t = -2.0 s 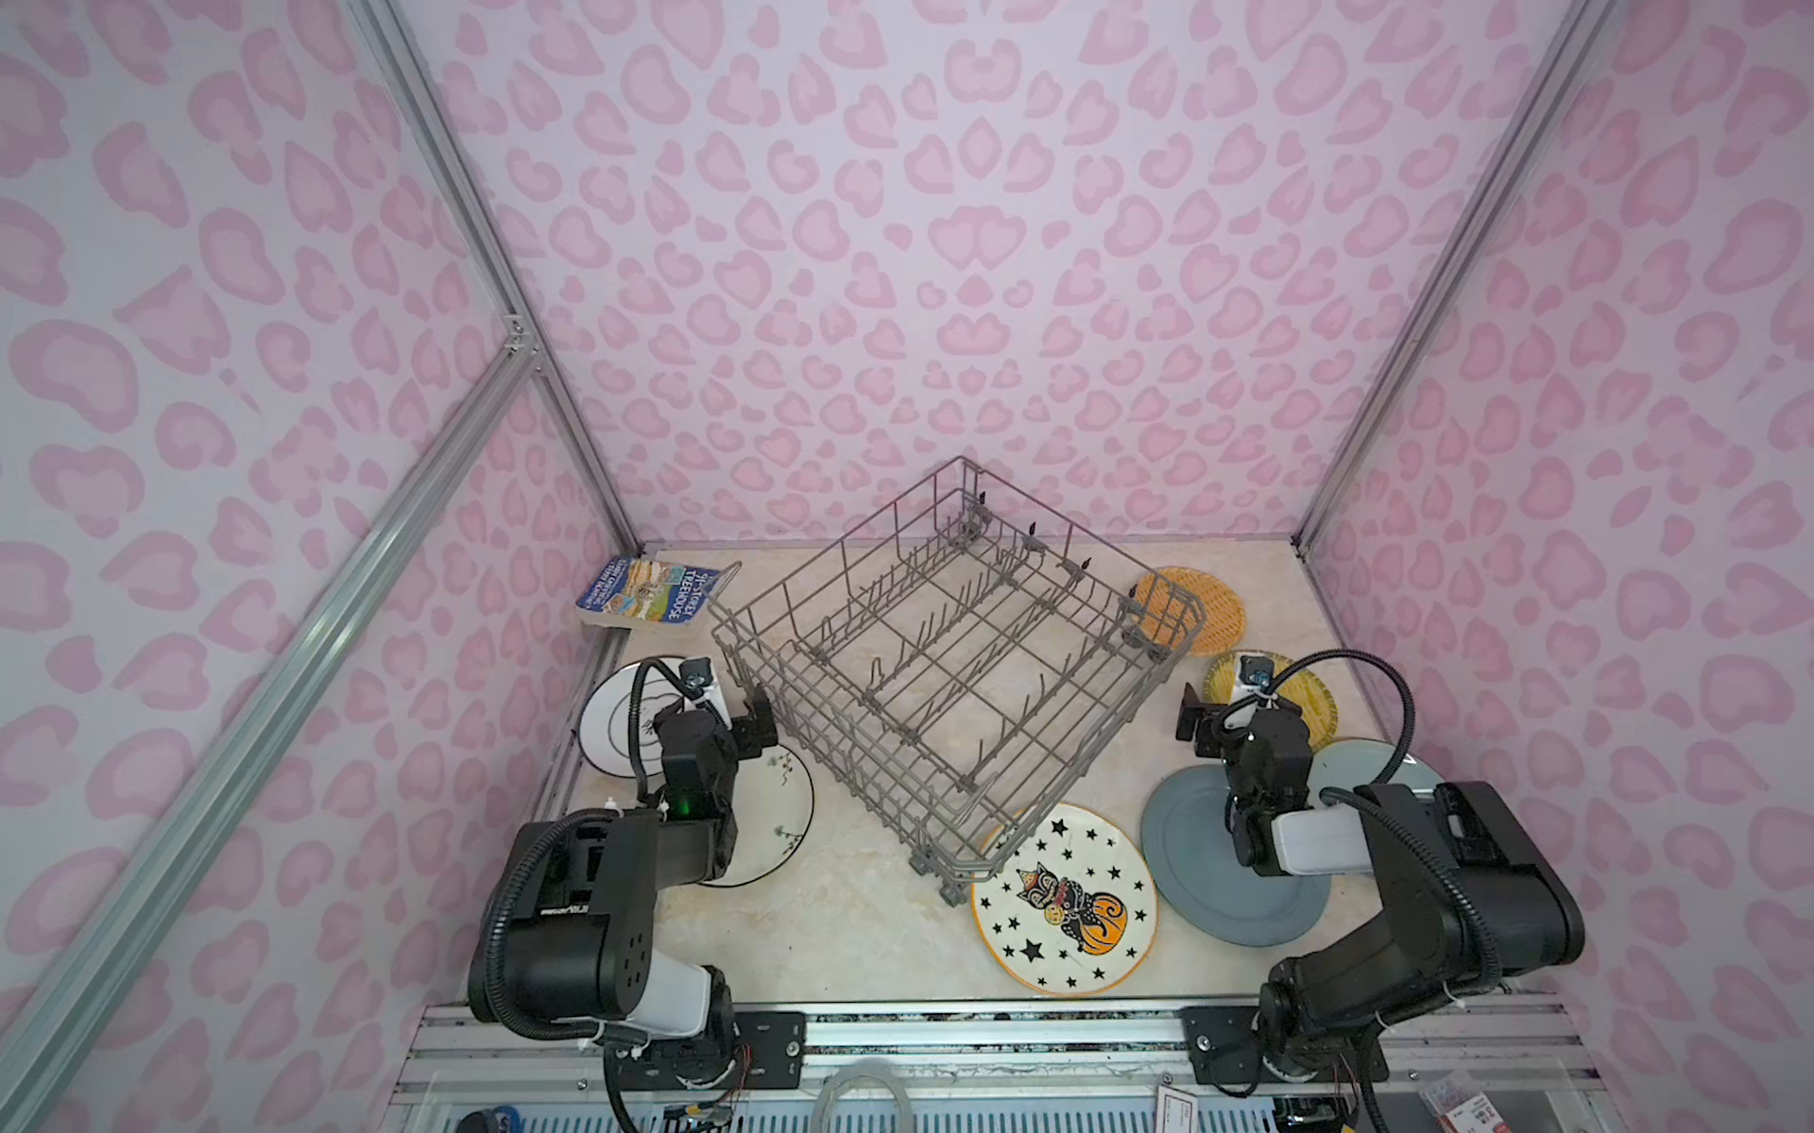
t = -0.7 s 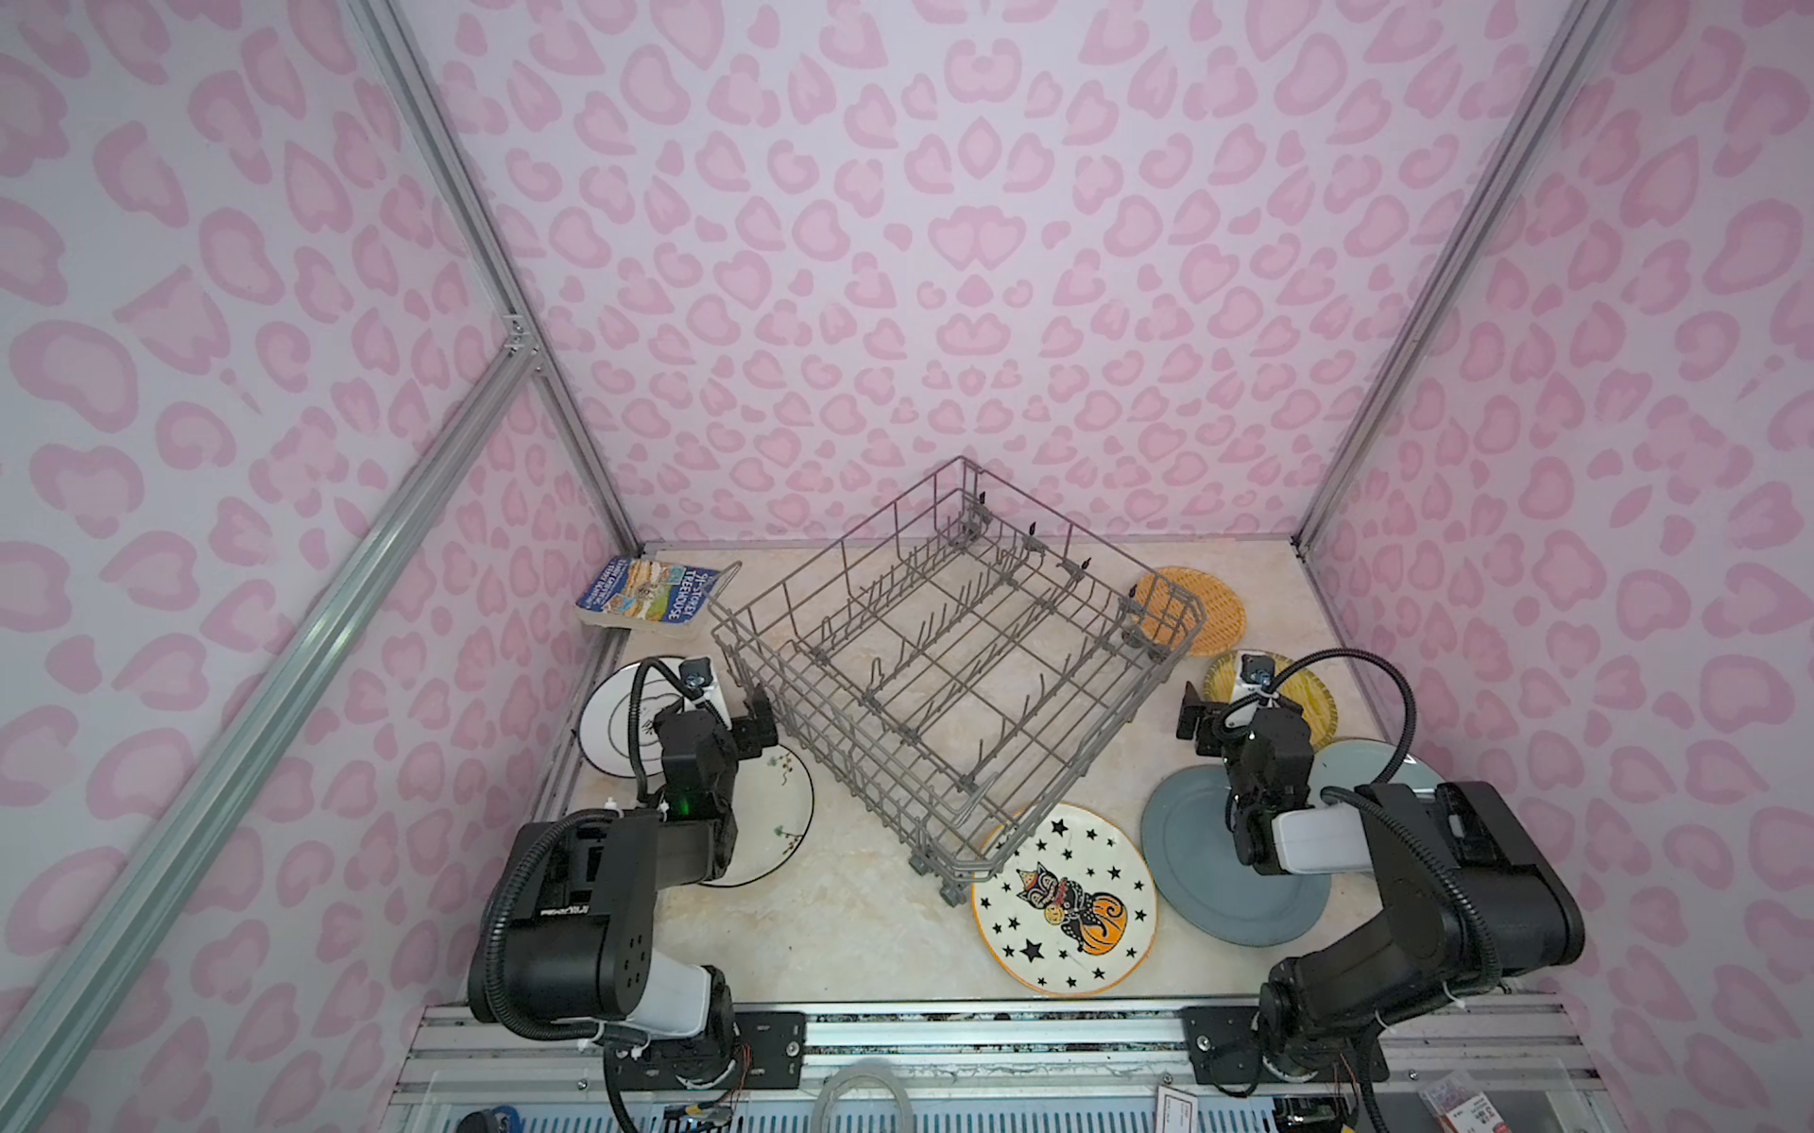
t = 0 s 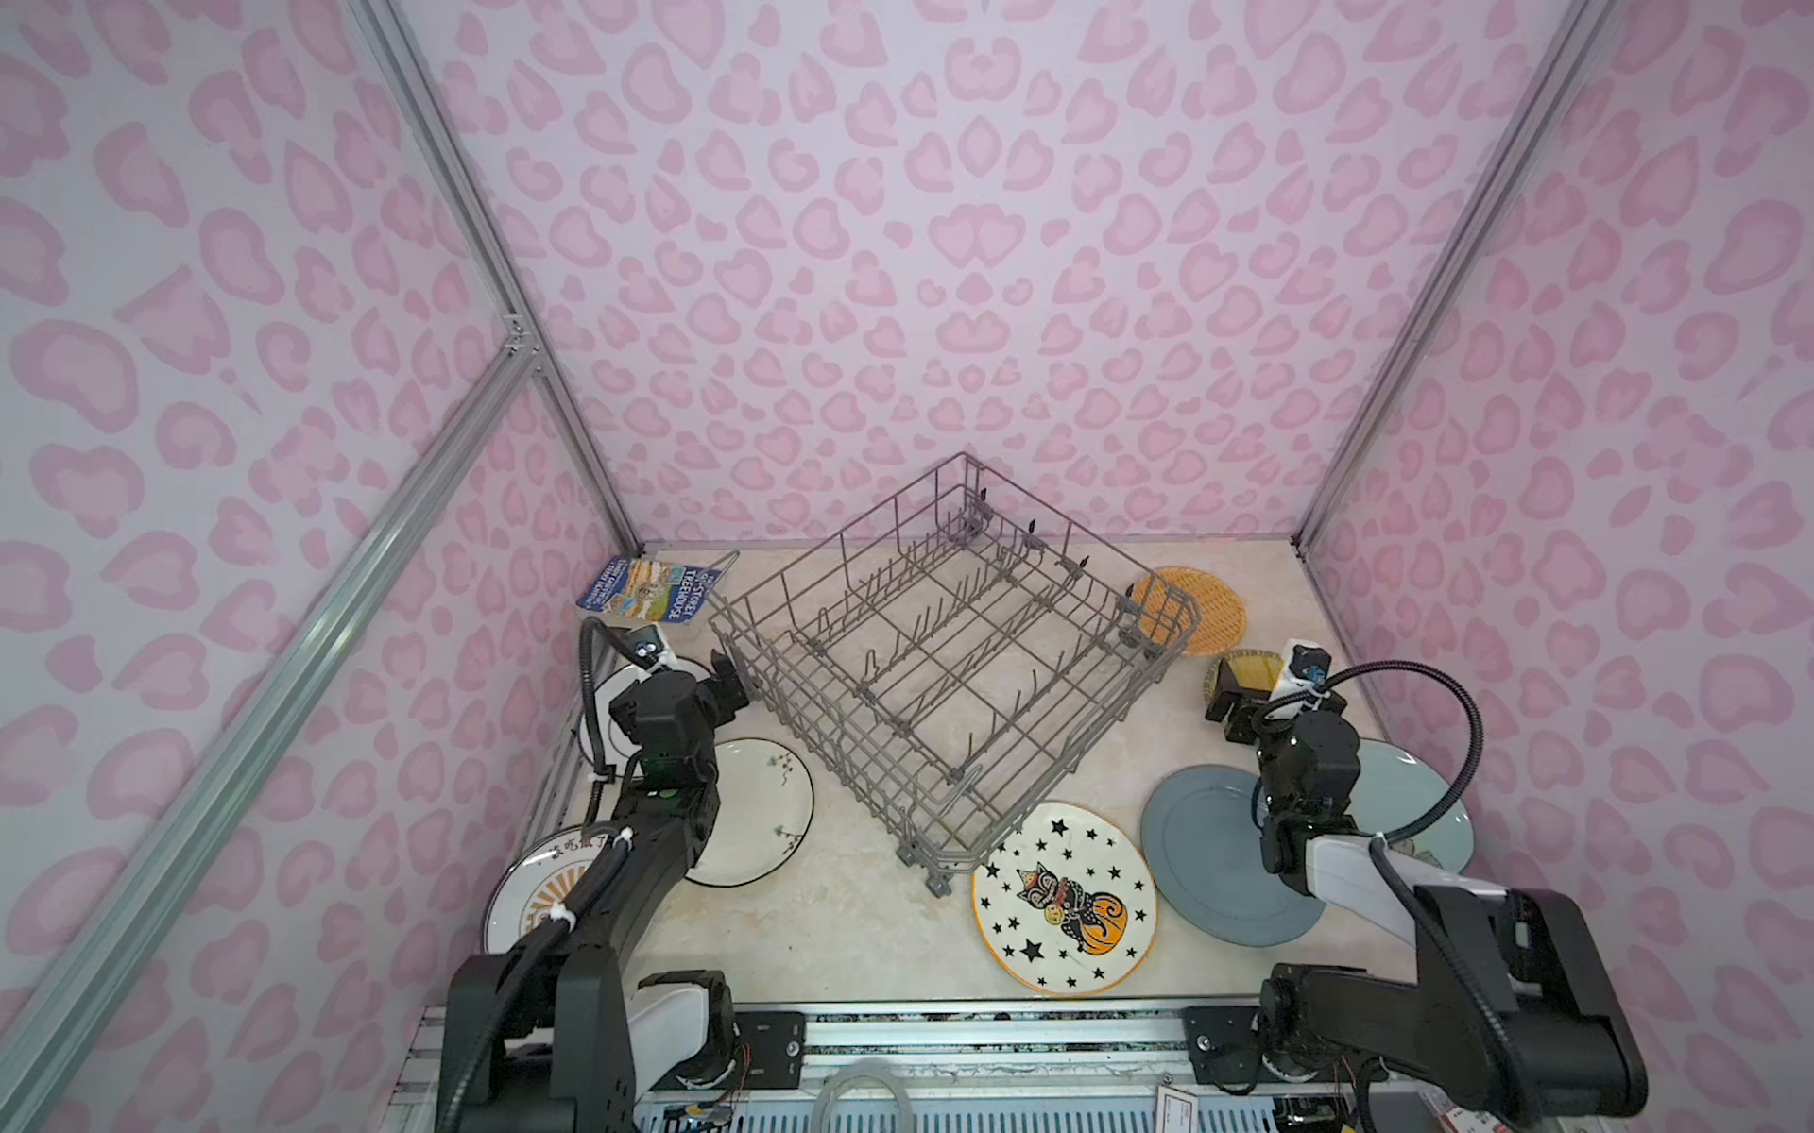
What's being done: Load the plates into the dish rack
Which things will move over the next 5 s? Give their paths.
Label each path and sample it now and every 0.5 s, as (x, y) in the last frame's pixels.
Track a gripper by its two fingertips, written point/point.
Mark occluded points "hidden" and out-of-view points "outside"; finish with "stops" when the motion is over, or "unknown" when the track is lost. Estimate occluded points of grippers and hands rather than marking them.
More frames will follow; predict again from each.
grey wire dish rack: (952, 668) (952, 668) (952, 668) (952, 668) (952, 668) (963, 671) (988, 692) (969, 662) stops
robot's left gripper: (644, 683)/(717, 655) (612, 717)/(678, 663) (732, 718)/(804, 686) (786, 691)/(857, 658) (791, 673)/(836, 649) (796, 669)/(809, 661) (782, 648)/(786, 646) (772, 611)/(776, 609) (773, 599)/(777, 597) (778, 578)/(799, 570) (689, 582)/(764, 546)
robot's right gripper: (1223, 663)/(1301, 675) (1309, 632)/(1376, 682) (1212, 637)/(1273, 673) (1176, 628)/(1255, 649) (1174, 629)/(1251, 643) (1173, 638)/(1249, 655) (1170, 650)/(1245, 669) (1151, 644)/(1224, 663) (1150, 649)/(1219, 676) (1160, 646)/(1229, 680) (1174, 630)/(1245, 661)

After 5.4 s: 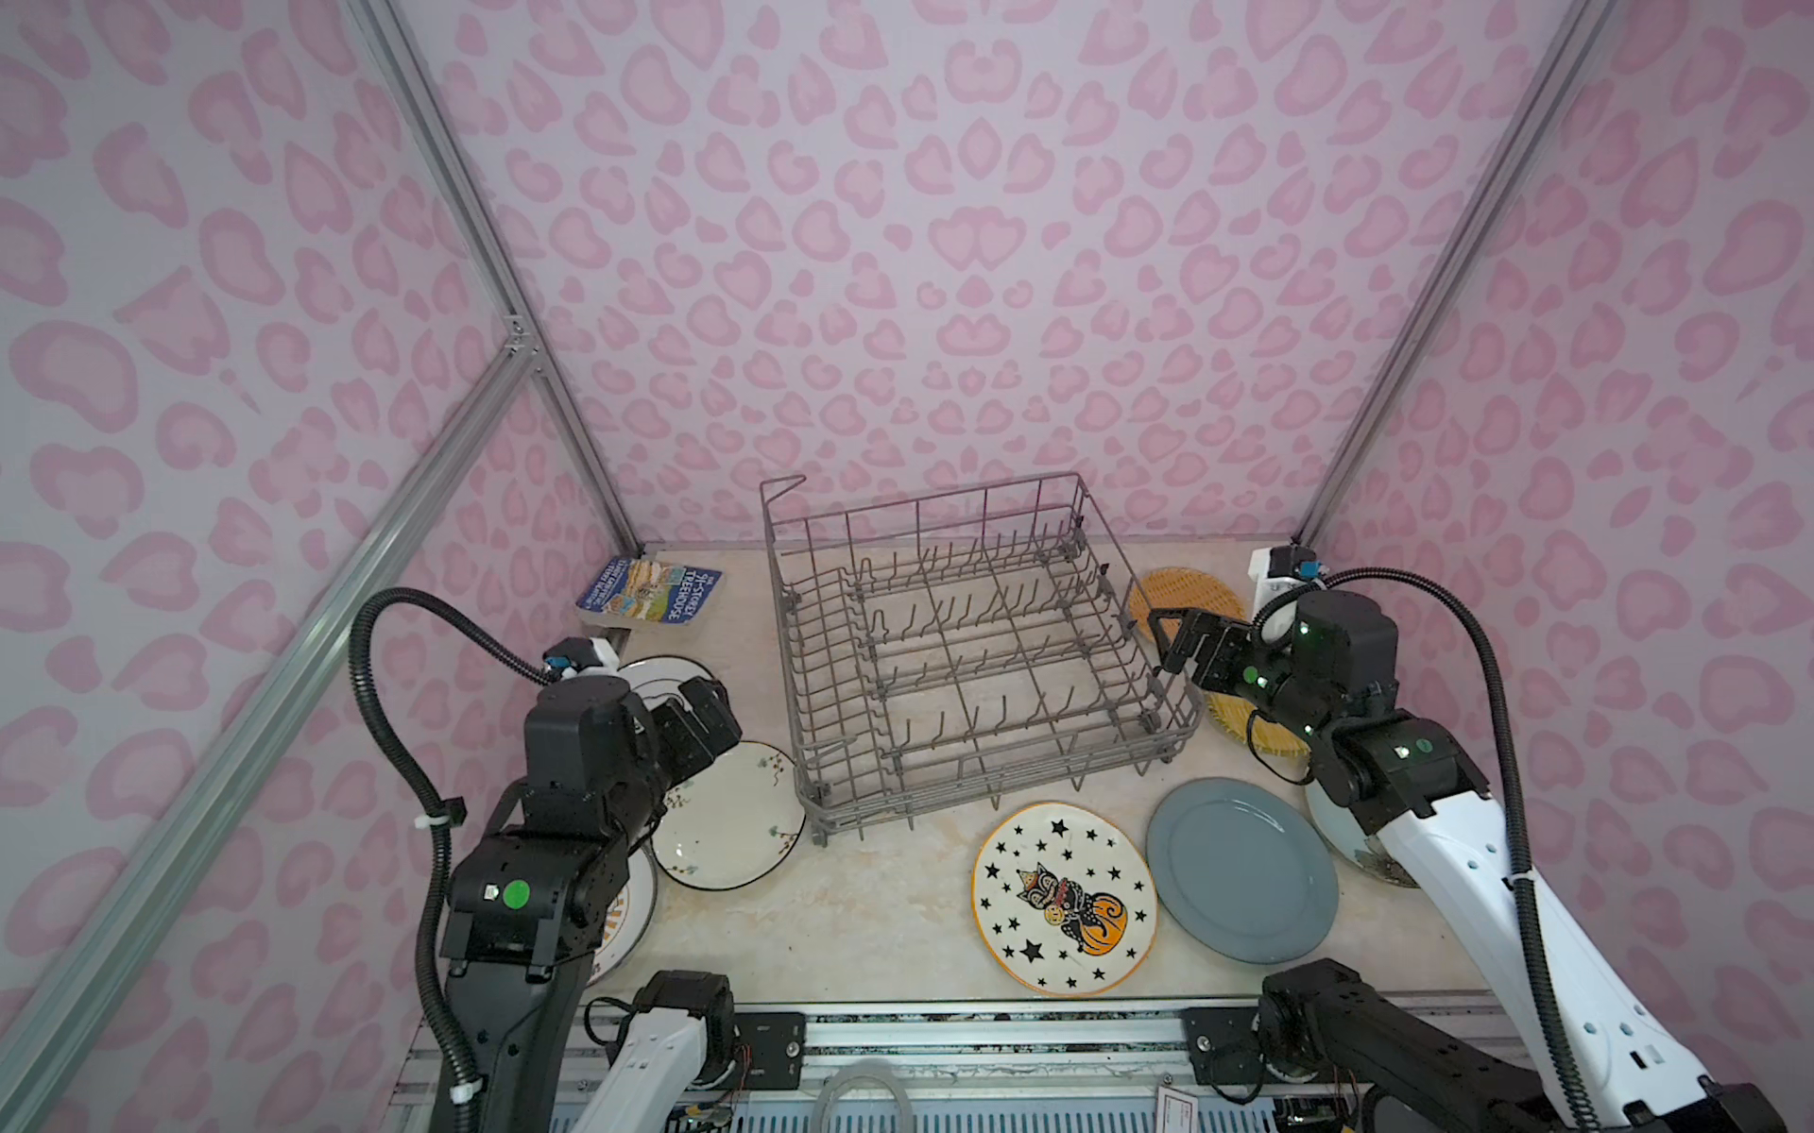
white plate with Chinese characters: (649, 714) (649, 714) (649, 714) (649, 714) (651, 709) (653, 703) (657, 696) (658, 682) (632, 641) (655, 529) (894, 513)
robot's left gripper: (643, 731)/(720, 685) (624, 792)/(678, 725) (572, 808)/(589, 732) (595, 780)/(611, 722) (630, 779)/(643, 727) (629, 762)/(635, 722) (634, 755)/(635, 739) (638, 743)/(638, 738) (619, 716)/(619, 711) (585, 594)/(587, 588) (853, 556)/(855, 553)
robot's right gripper: (1154, 614)/(1221, 631) (1089, 642)/(1143, 649) (1025, 669)/(1075, 666) (1014, 675)/(1062, 668) (1014, 675)/(1059, 666) (1026, 668)/(1071, 661) (1040, 675)/(1085, 668) (1057, 683)/(1104, 678) (1074, 681)/(1124, 678) (1090, 647)/(1146, 648) (1087, 606)/(1139, 615)

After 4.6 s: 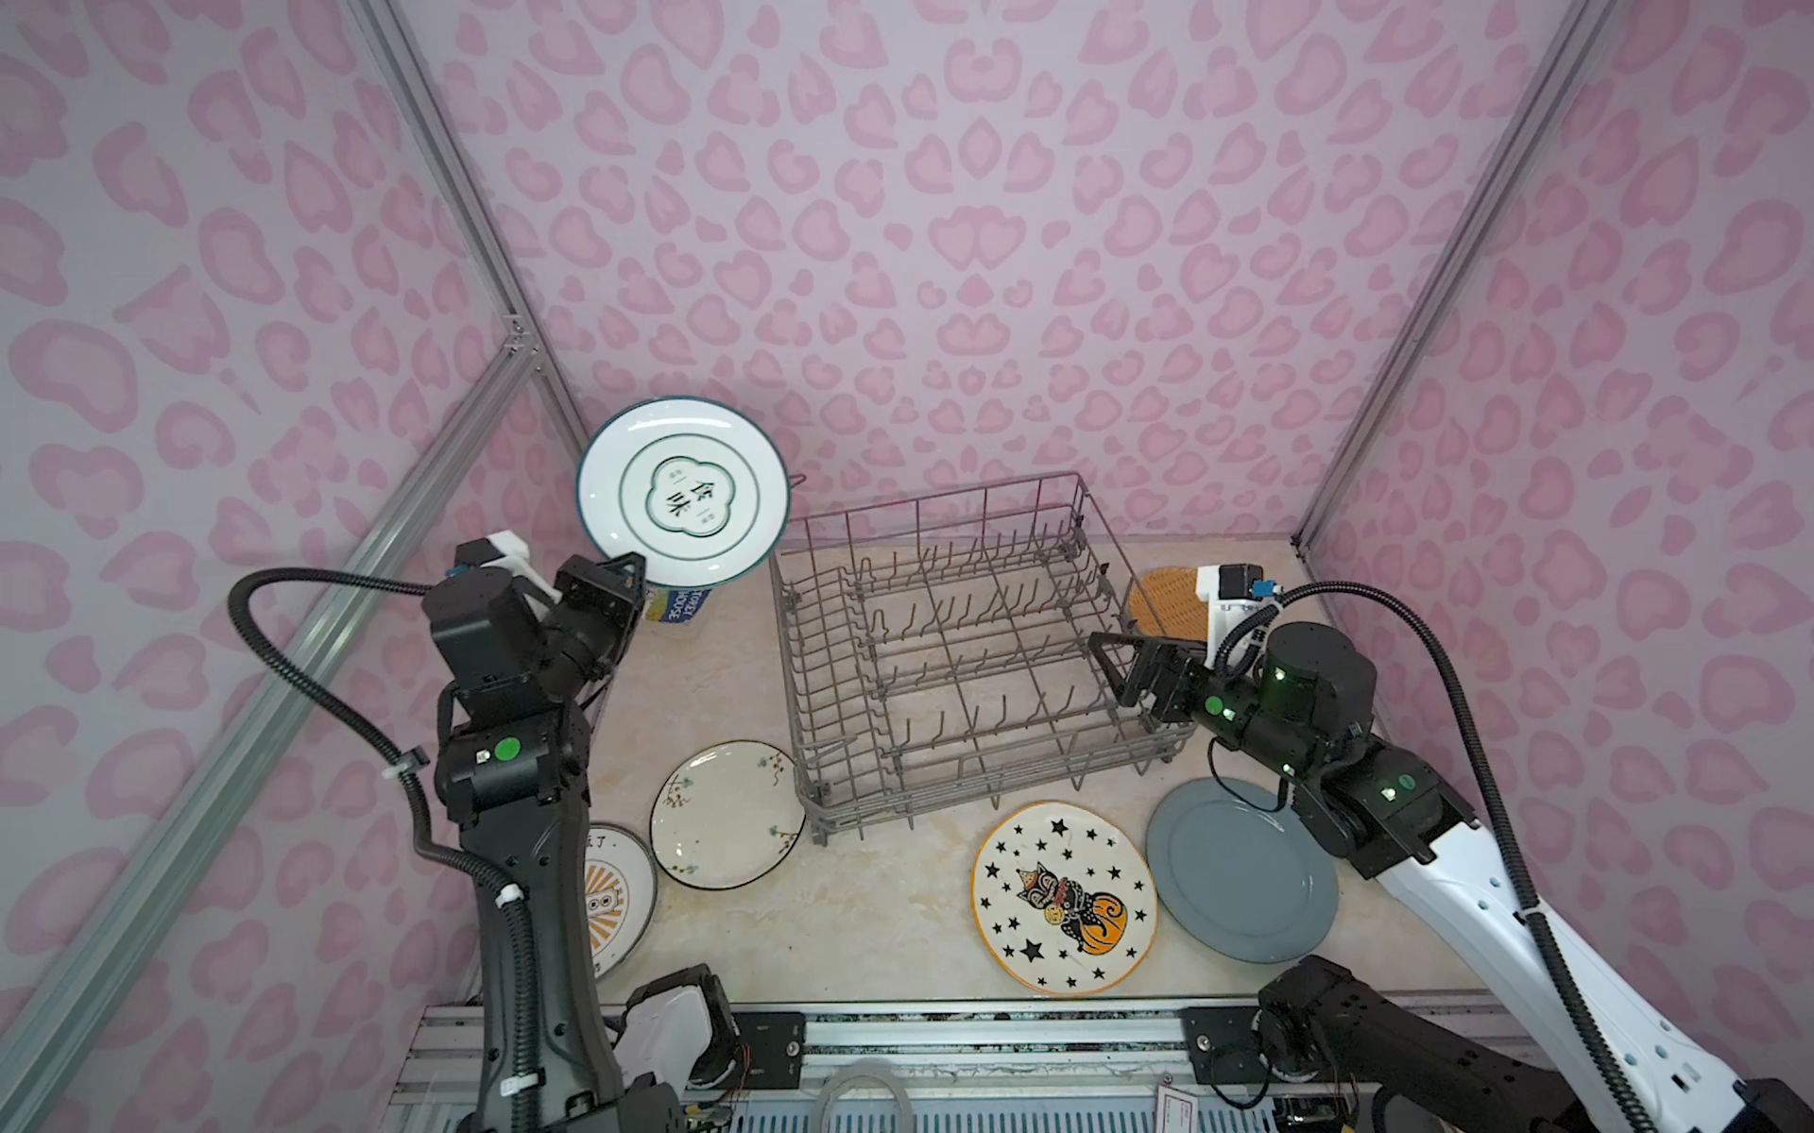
white plate with Chinese characters: (683, 493) (947, 518) (1012, 547) (1015, 566) (1017, 576) (1024, 580) (1055, 578) (1111, 570) (1143, 559) (1132, 534) (1107, 510)
robot's left gripper: (637, 562)/(639, 558) (879, 557)/(881, 553) (941, 583)/(943, 580) (942, 599)/(944, 596) (946, 607)/(948, 604) (951, 613)/(953, 610) (938, 607)/(956, 582) (832, 629)/(863, 614) (752, 735)/(813, 755) (737, 727)/(806, 733) (759, 713)/(827, 725)
robot's right gripper: (1092, 638)/(1150, 642) (1080, 598)/(1129, 608) (1067, 558)/(1098, 576) (1079, 561)/(1096, 574) (1084, 592)/(1098, 602) (1088, 598)/(1091, 601) (1122, 601)/(1125, 603) (1184, 591)/(1187, 593) (1204, 561)/(1209, 562) (1182, 518)/(1187, 519) (1136, 480)/(1140, 479)

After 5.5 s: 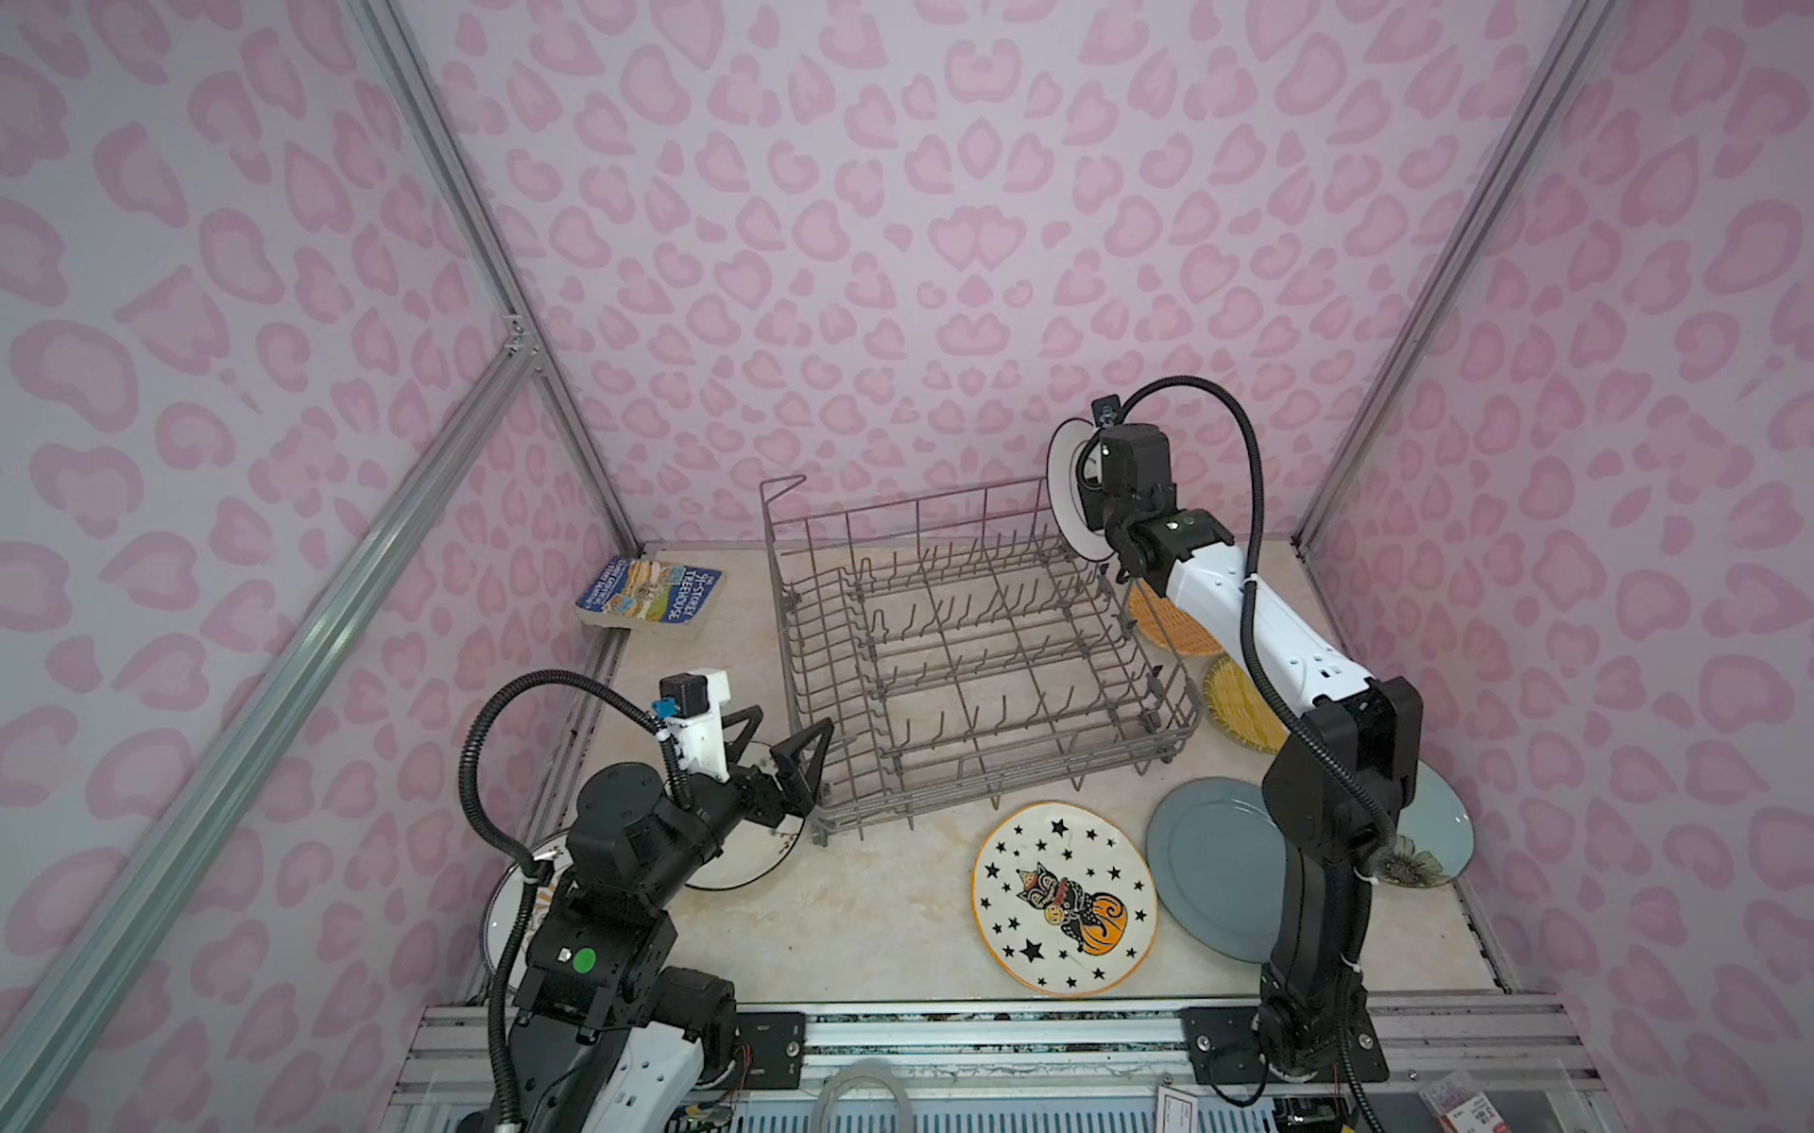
white plate with Chinese characters: (1083, 487) (1083, 501) (1074, 518) (1074, 541) stops
robot's left gripper: (762, 709)/(829, 722) (762, 706)/(829, 719) (759, 707)/(826, 720) (757, 710)/(824, 725) (756, 710)/(823, 726) (752, 711)/(820, 728) (752, 719)/(821, 734) (716, 771)/(786, 755) (717, 859)/(772, 804) (736, 926)/(771, 852) (750, 906)/(762, 847)
robot's right gripper: (1121, 468)/(1125, 467) (1118, 480)/(1122, 479) (1111, 501)/(1114, 500) (1097, 522)/(1101, 521) (1091, 534)/(1095, 533) (1087, 521)/(1118, 514) (1130, 517)/(1194, 514) (1100, 607)/(1179, 603) (1076, 661)/(1154, 647) (1073, 691)/(1146, 672) (1071, 693)/(1142, 672)

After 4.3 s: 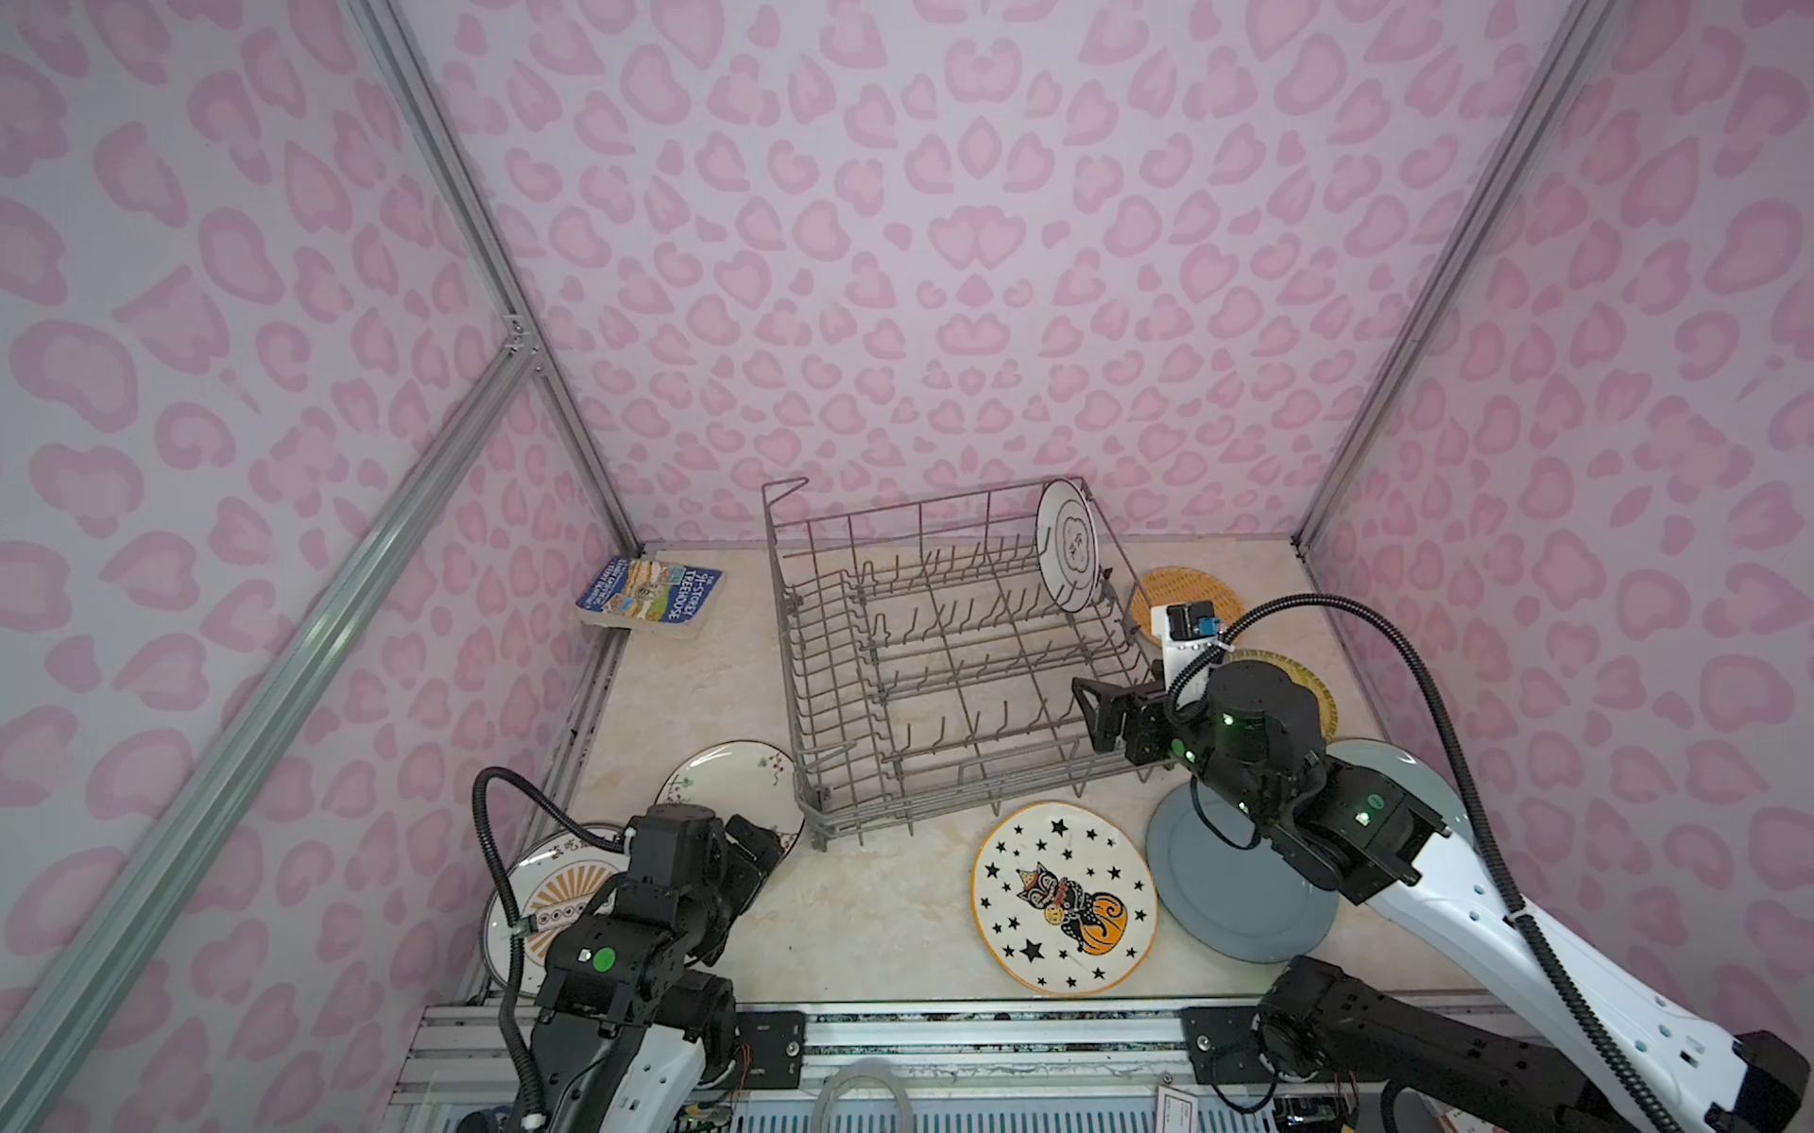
cream plate with floral sprigs: (729, 813) (729, 813) (724, 782) (719, 751) (707, 724) (674, 706) (641, 688) (671, 649) (795, 581) (916, 559) (964, 581)
robot's left gripper: (730, 907)/(774, 837) (750, 917)/(769, 856) (752, 869)/(753, 819) (741, 816)/(740, 768) (735, 788)/(729, 749) (723, 767)/(723, 764) (655, 768)/(655, 763) (616, 696)/(616, 691) (724, 600)/(726, 597) (871, 612)/(873, 609) (898, 621)/(900, 619)
robot's right gripper: (1076, 682)/(1151, 666) (1070, 695)/(1142, 674) (1063, 691)/(1133, 669) (1035, 713)/(1102, 685) (1030, 720)/(1097, 692) (1036, 718)/(1102, 690) (1045, 714)/(1114, 687) (1076, 693)/(1152, 673) (1089, 635)/(1159, 634) (1061, 601)/(1114, 609) (1013, 587)/(1044, 596)

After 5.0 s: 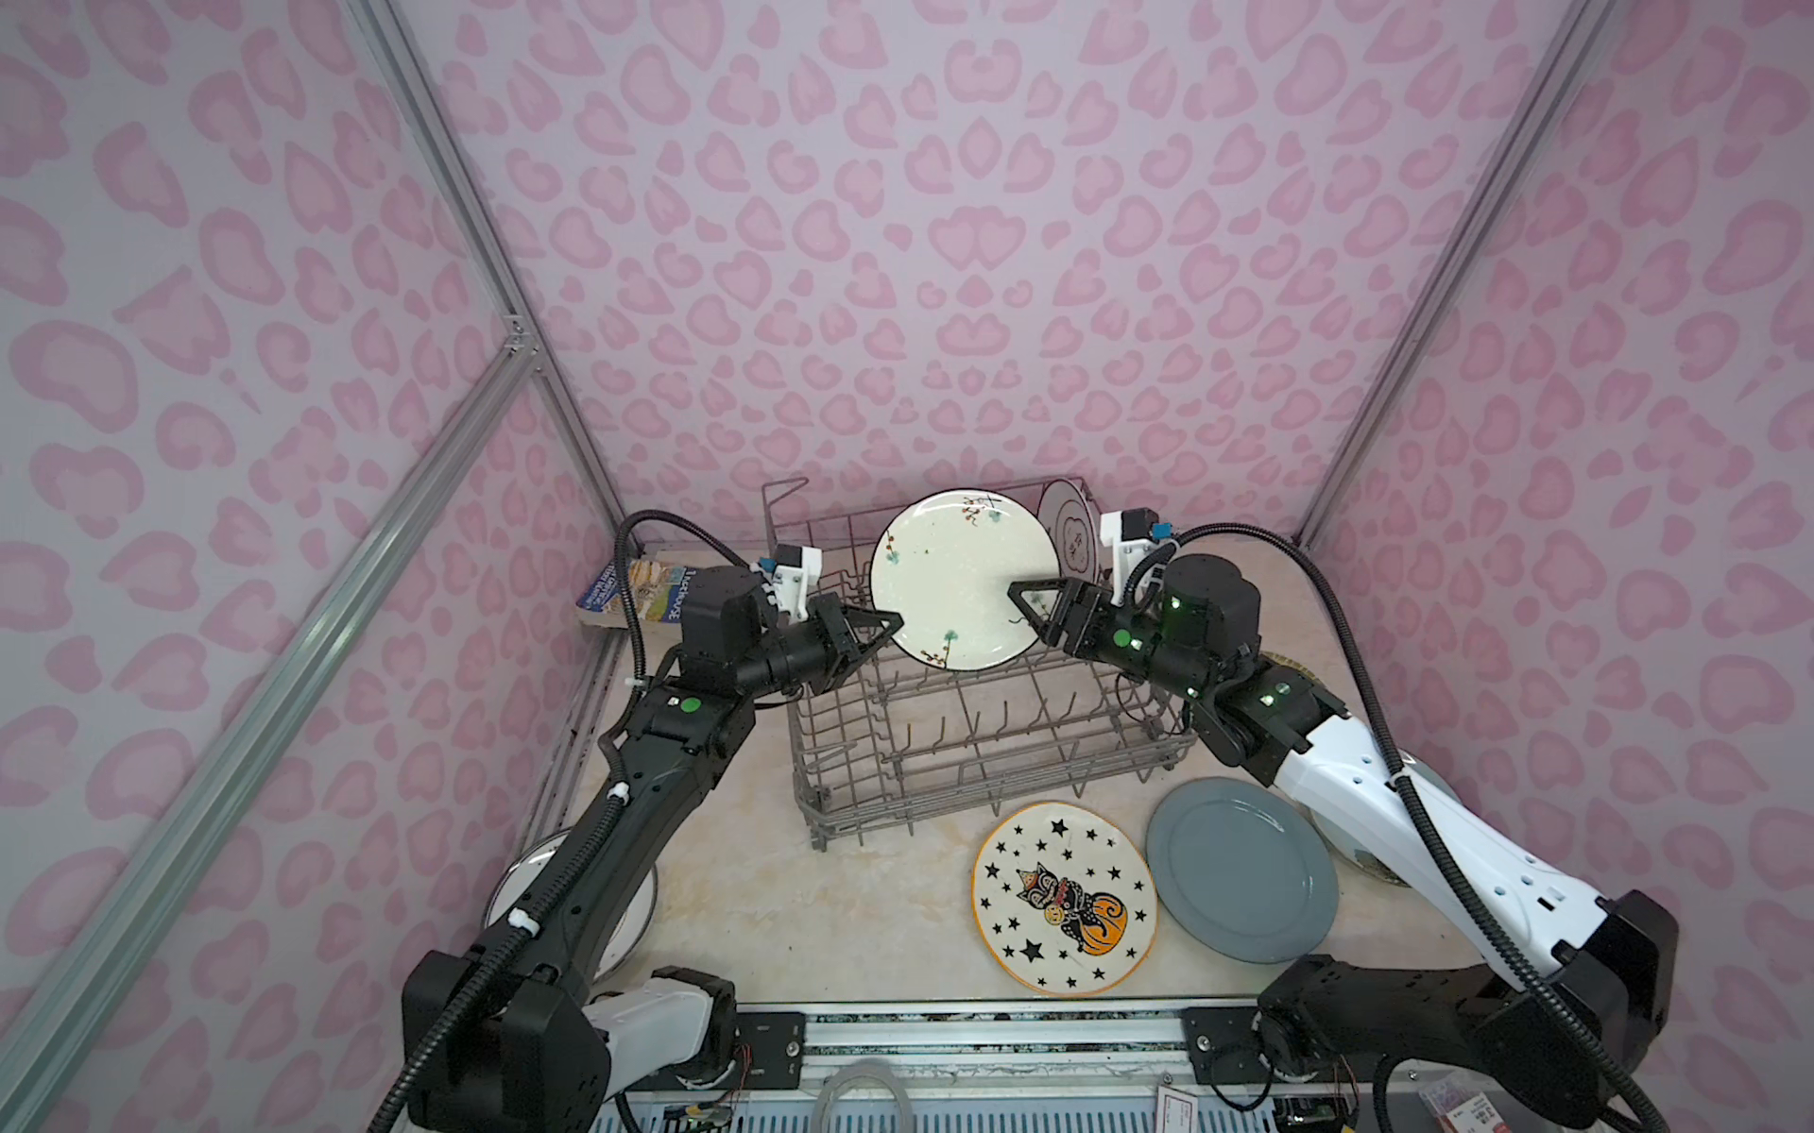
cream plate with floral sprigs: (964, 581) (964, 581) (978, 591) (1026, 566) (1081, 547) (1100, 524) (1079, 510) (1062, 512) (1052, 521) (1046, 529) (1044, 534)
robot's left gripper: (898, 621)/(900, 619) (900, 623)/(902, 621) (889, 630)/(901, 614) (818, 617)/(840, 586) (777, 683)/(819, 684) (748, 723)/(807, 725) (759, 711)/(817, 727) (772, 710)/(826, 733) stops
robot's right gripper: (1013, 587)/(1044, 596) (1020, 591)/(1033, 597) (1034, 596)/(1036, 598) (1095, 578)/(1097, 580) (1155, 554)/(1159, 555) (1171, 497)/(1177, 498) (1128, 482)/(1133, 482) (1095, 480)/(1099, 479) (1084, 482)/(1087, 481) (1082, 488)/(1085, 487) (1077, 496)/(1081, 494)

